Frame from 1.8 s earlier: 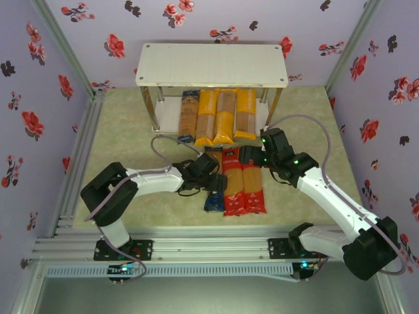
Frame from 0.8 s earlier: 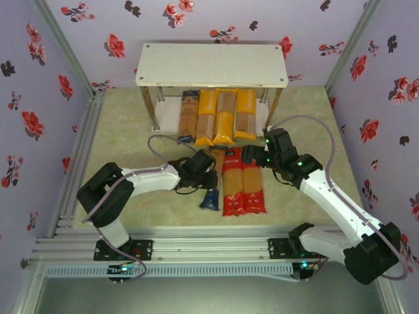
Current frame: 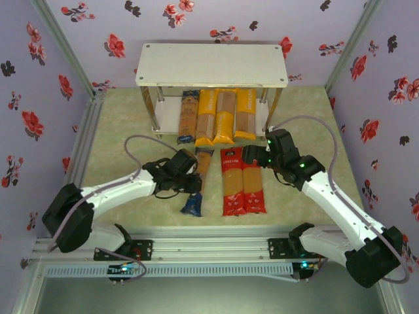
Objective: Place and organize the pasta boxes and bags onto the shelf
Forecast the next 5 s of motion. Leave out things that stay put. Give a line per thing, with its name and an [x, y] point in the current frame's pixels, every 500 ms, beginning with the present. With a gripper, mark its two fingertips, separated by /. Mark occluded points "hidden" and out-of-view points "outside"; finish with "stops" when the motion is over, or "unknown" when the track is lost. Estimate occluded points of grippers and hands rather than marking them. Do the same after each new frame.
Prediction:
blue-ended spaghetti bag: [198, 182] [182, 184] [170, 159] [171, 131] [173, 118] [173, 115] stops
robot's left gripper: [196, 185]/[199, 186] [178, 193]/[181, 193] [165, 164]/[168, 164] [169, 132]/[172, 132] [168, 121]/[171, 121] [169, 117]/[172, 117] [169, 114]/[175, 114] [168, 110]/[179, 111] [172, 111]/[183, 113] [138, 129]/[152, 126] [135, 126]/[149, 123]
robot's right gripper: [248, 152]/[271, 154] [248, 152]/[271, 154] [247, 152]/[270, 154] [243, 147]/[267, 150] [241, 148]/[264, 150] [240, 149]/[263, 150] [240, 149]/[263, 151] [240, 149]/[263, 151] [241, 148]/[264, 150] [251, 140]/[274, 145] [265, 127]/[286, 135]

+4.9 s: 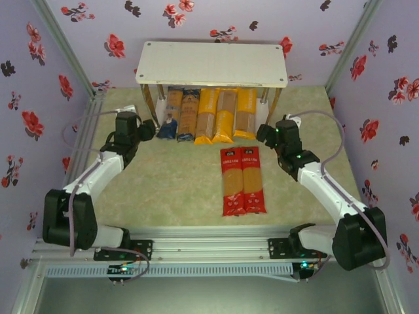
blue-ended spaghetti bag: [172, 113] [172, 113] [172, 112] [172, 110] [173, 110] [173, 109] [173, 109] [173, 109] [174, 113] [175, 120] [175, 128]
brown spaghetti bag with navy trim: [189, 114] [189, 114] [189, 114] [189, 112] [189, 112] [189, 111] [189, 111] [189, 111] [190, 115] [192, 121] [194, 129]
yellow spaghetti bag: [206, 116] [206, 116] [206, 116] [207, 114] [207, 114] [208, 113] [208, 113] [208, 113] [209, 116] [211, 122] [213, 128]
yellow spaghetti bag: [225, 115] [225, 115] [225, 115] [225, 114] [226, 113] [226, 113] [226, 113] [226, 113] [228, 116] [230, 121] [232, 126]
yellow spaghetti bag: [245, 113] [245, 113] [245, 113] [246, 112] [246, 112] [246, 112] [246, 112] [246, 112] [248, 114] [251, 118] [252, 121]
white two-tier shelf: [212, 88] [212, 88] [212, 88] [212, 87] [213, 86] [213, 86] [213, 86] [213, 86] [214, 88] [217, 93] [219, 99]
robot's left gripper: [135, 127]/[149, 123] [142, 120]/[156, 117] [146, 118]/[159, 116] [152, 116]/[157, 115] [154, 116]/[156, 116] [150, 111]/[162, 111] [149, 98]/[161, 98] [155, 97]/[156, 98] [156, 101]/[157, 101] [158, 110]/[160, 110] [159, 120]/[161, 120]
robot's right gripper: [265, 129]/[285, 137] [266, 120]/[286, 129] [265, 113]/[283, 121] [268, 109]/[274, 112] [270, 110]/[273, 111] [269, 111]/[273, 112] [269, 111]/[273, 112] [270, 110]/[273, 112] [272, 111]/[275, 113] [275, 114]/[279, 116] [278, 116]/[281, 118]

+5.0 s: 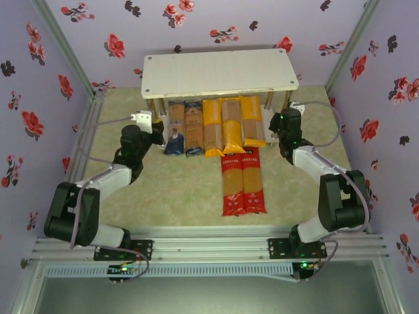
red spaghetti bag: [232, 181] [232, 181] [232, 181] [232, 181] [232, 181] [232, 181] [232, 181] [231, 187] [230, 194] [240, 176] [254, 120]
robot's left gripper: [159, 120]/[161, 120] [156, 124]/[162, 124] [154, 134]/[165, 135] [147, 143]/[158, 142] [170, 178]/[179, 178] [169, 178]/[180, 177] [164, 178]/[174, 177] [160, 177]/[171, 175] [160, 177]/[170, 175] [162, 174]/[173, 172] [166, 164]/[177, 163]
robot's right gripper: [278, 116]/[281, 118] [278, 119]/[281, 120] [273, 118]/[292, 126] [280, 121]/[299, 129] [245, 171]/[261, 173] [226, 184]/[244, 184] [221, 185]/[241, 185] [226, 186]/[235, 187] [230, 198]/[233, 198] [238, 187]/[241, 186] [257, 125]/[262, 124]

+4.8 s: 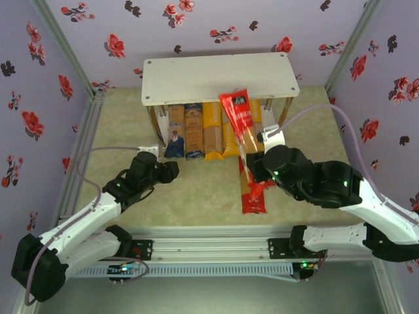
red spaghetti bag: [248, 143] [262, 87] [269, 58] [266, 71] [264, 77] stops
robot's left gripper: [165, 166]/[176, 165] [167, 164]/[177, 163] [165, 165]/[176, 164] [164, 164]/[175, 163] [162, 164]/[173, 162] [161, 167]/[171, 166] [173, 178]/[182, 179] [180, 181]/[189, 182] [180, 180]/[190, 180] [178, 180]/[188, 180] [175, 179]/[185, 179]
robot's right gripper: [249, 153]/[253, 152] [278, 80]/[283, 80] [265, 70]/[269, 70] [265, 75]/[269, 74] [260, 71]/[271, 71] [274, 66]/[294, 68] [272, 161]/[284, 160] [243, 195]/[265, 195] [242, 187]/[265, 191] [242, 190]/[260, 192] [249, 191]/[254, 192]

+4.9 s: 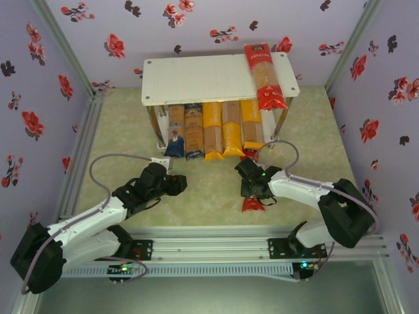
red spaghetti bag: [251, 179] [253, 193] [240, 190] [227, 122] [227, 64] [225, 68] [232, 67] [233, 79] stops
robot's left gripper: [175, 179]/[185, 179] [173, 179]/[183, 179] [172, 176]/[182, 176] [171, 172]/[181, 172] [170, 168]/[180, 168] [167, 168]/[178, 168] [165, 167]/[176, 167] [163, 169]/[175, 168] [160, 170]/[172, 169] [146, 155]/[160, 154] [106, 147]/[133, 141]
robot's right gripper: [247, 191]/[255, 192] [257, 206]/[261, 207] [241, 210]/[245, 209] [233, 149]/[238, 146] [231, 78]/[237, 77] [227, 89]/[232, 87] [233, 86]/[238, 86] [232, 77]/[246, 78] [227, 78]/[243, 79] [296, 94]/[318, 97] [305, 145]/[337, 153]

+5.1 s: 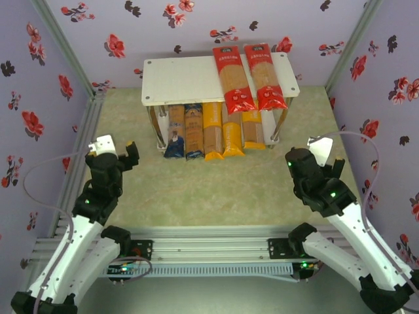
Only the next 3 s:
robot's left gripper: [99, 149]/[127, 142] [106, 168]/[130, 163] [113, 151]/[137, 148] [116, 148]/[140, 147] stops
robot's right gripper: [304, 150]/[334, 158] [300, 159]/[325, 169] [298, 152]/[321, 162] [300, 150]/[321, 160] [287, 143]/[309, 149] stops

